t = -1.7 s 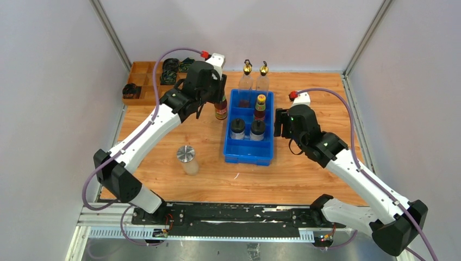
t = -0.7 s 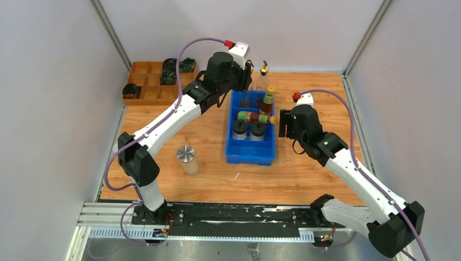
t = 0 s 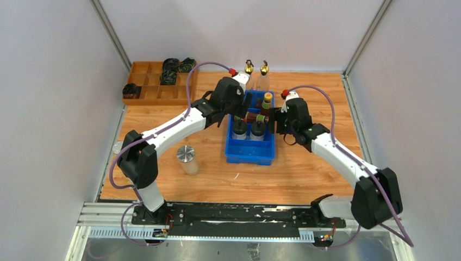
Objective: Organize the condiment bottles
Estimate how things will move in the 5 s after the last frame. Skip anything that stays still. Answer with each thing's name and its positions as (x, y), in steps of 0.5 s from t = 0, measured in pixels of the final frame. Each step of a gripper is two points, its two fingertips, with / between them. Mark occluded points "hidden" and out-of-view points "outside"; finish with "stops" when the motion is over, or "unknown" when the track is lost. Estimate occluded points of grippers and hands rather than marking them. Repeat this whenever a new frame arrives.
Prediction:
blue plastic bin: (251, 128) (251, 128) (251, 128) (249, 128) (247, 128) (245, 128) (244, 128) (243, 128) stops
yellow-capped sauce bottle: (253, 118) (253, 118) (253, 118) (252, 118) (251, 118) (249, 118) (249, 118) (248, 118) (247, 118) (245, 119) (243, 121)
yellow-capped sauce bottle: (266, 105) (266, 106) (266, 106) (264, 106) (263, 107) (263, 107) (262, 107) (261, 107) (261, 108) (259, 109) (258, 111)
robot's left gripper: (232, 102)/(247, 108) (229, 101)/(244, 109) (229, 102)/(244, 109) (229, 103)/(244, 110) (229, 103)/(243, 110) (228, 103)/(243, 110) (227, 104)/(242, 111) (225, 107)/(240, 114) (225, 136)/(240, 143) (229, 148)/(243, 154) (231, 151)/(245, 157)
robot's right gripper: (267, 125)/(282, 124) (264, 116)/(276, 115) (261, 116)/(272, 116) (262, 118)/(271, 118) (261, 119)/(267, 118) (260, 119)/(265, 119) (259, 118)/(263, 117) (258, 117)/(262, 117) (257, 119)/(261, 119) (256, 120)/(259, 120) (252, 124)/(257, 123)

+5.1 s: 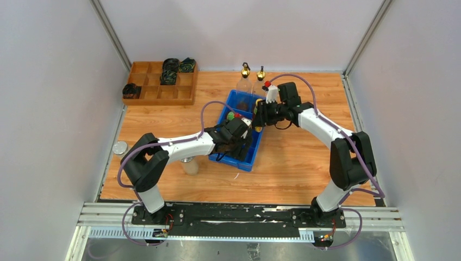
yellow-capped sauce bottle: (243, 121) (241, 121) (241, 121) (240, 121) (240, 120) (238, 118) (234, 114) (230, 112) (229, 110) (230, 110) hidden
robot's left gripper: (231, 151)/(245, 157) (231, 151)/(245, 157) (231, 151)/(245, 158) (231, 151)/(245, 158) (231, 151)/(245, 158) (232, 149)/(245, 156) (231, 148)/(245, 155) (231, 148)/(245, 154) (230, 148)/(244, 155) (225, 141)/(242, 149) (200, 112)/(222, 118)
robot's right gripper: (251, 125)/(257, 123) (254, 127)/(259, 125) (252, 133)/(258, 131) (251, 133)/(257, 130) (251, 128)/(257, 126) (246, 114)/(252, 112) (237, 110)/(243, 107) (231, 110)/(241, 105) (233, 105)/(245, 99) (264, 112)/(276, 109) (266, 132)/(276, 131)

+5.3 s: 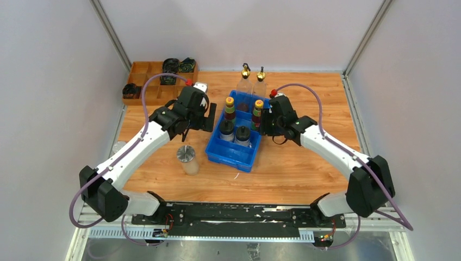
blue plastic bin: (240, 131) (240, 131) (239, 127) (241, 122) (244, 119) stops
yellow-capped sauce bottle: (258, 115) (258, 115) (255, 109) (253, 103) (255, 99) stops
black-lidded shaker jar: (226, 130) (226, 130) (228, 128) (229, 124) (232, 122) stops
black-lidded shaker jar: (243, 136) (243, 136) (244, 131) (246, 125) (249, 122) stops
glass bottle with gold spout: (244, 89) (244, 89) (239, 86) (235, 81) (237, 78) stops
glass bottle with gold spout: (259, 92) (259, 92) (255, 87) (250, 81) stops
robot's left gripper: (189, 120)/(211, 124) (189, 123)/(211, 127) (190, 122)/(211, 127) (191, 122)/(212, 126) (193, 122)/(214, 127) (188, 114)/(210, 119) (179, 126)/(202, 129) (170, 132)/(194, 135) (170, 133)/(194, 136) (180, 138)/(201, 141) (184, 138)/(205, 141)
robot's right gripper: (259, 129)/(269, 129) (259, 131)/(264, 132) (261, 125)/(261, 125) (262, 116)/(263, 116) (263, 113)/(271, 114) (280, 115)/(296, 116) (277, 133)/(293, 131) (271, 148)/(286, 144) (264, 158)/(276, 150) (264, 164)/(277, 156) (264, 162)/(277, 154)

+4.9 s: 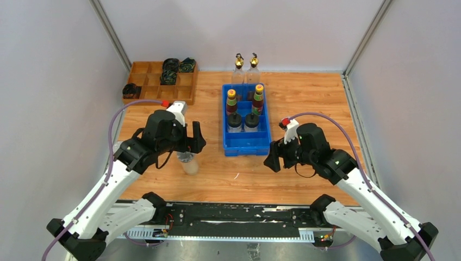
steel-lidded glass spice jar: (188, 160) (188, 160) (188, 160) (188, 160) (188, 160) (188, 160) (196, 151) (220, 125) (258, 116) (260, 131) (257, 133)
robot's left gripper: (184, 139)/(205, 142) (177, 131)/(199, 134) (151, 127)/(172, 121) (143, 133)/(164, 124) (144, 137)/(165, 129) (144, 138)/(165, 130) (145, 138)/(166, 130) (146, 138)/(167, 130) stops
robot's right gripper: (264, 162)/(277, 155) (250, 155)/(262, 145) (215, 173)/(224, 153) (189, 164)/(196, 143) (178, 163)/(184, 142) (180, 167)/(185, 149) (183, 163)/(188, 148) (199, 131)/(209, 113) (255, 119)/(270, 107) (251, 128)/(264, 118) (248, 132)/(261, 123)

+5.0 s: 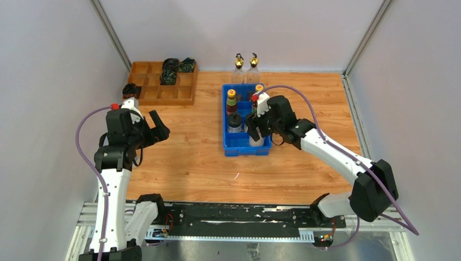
blue-labelled jar with silver lid: (127, 154) (127, 154) (127, 154) (127, 154) (127, 154) (127, 154) (128, 154) (131, 151) (151, 142) (190, 135) (197, 139)
robot's left gripper: (148, 137)/(169, 130) (148, 137)/(169, 130) (145, 132)/(167, 125) (114, 139)/(138, 127) (110, 156)/(130, 141) (113, 159)/(131, 143) (115, 156)/(130, 141) (118, 149)/(128, 139) (139, 138)/(152, 131) (185, 127)/(199, 127) (191, 130)/(204, 131)
robot's right gripper: (248, 132)/(261, 123) (248, 135)/(261, 127) (254, 130)/(272, 120) (255, 135)/(274, 124) (256, 142)/(274, 131) (254, 143)/(272, 132) (253, 145)/(270, 134) (254, 148)/(272, 137) (256, 148)/(274, 137) (261, 144)/(280, 134) (261, 145)/(280, 135)

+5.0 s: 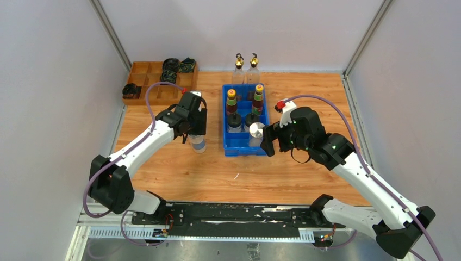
blue-labelled jar with silver lid: (197, 139) (201, 141) (202, 141) (202, 141) (202, 141) (203, 136) (213, 109) (225, 115) (230, 125) (235, 134) (236, 135)
robot's left gripper: (191, 130)/(204, 131) (194, 133)/(211, 135) (192, 133)/(212, 136) (192, 133)/(212, 135) (192, 136)/(212, 138) (196, 136)/(209, 137) (201, 98)/(214, 99) (227, 120)/(239, 124) (226, 133)/(238, 138) (230, 135)/(242, 140) (227, 120)/(247, 128)
robot's right gripper: (261, 145)/(280, 135) (263, 145)/(283, 136) (263, 146)/(283, 136) (264, 147)/(284, 138) (264, 147)/(284, 138) (265, 149)/(284, 140) (265, 149)/(285, 140) (267, 148)/(287, 140) (268, 150)/(288, 141) (269, 150)/(288, 142) (267, 143)/(287, 135)

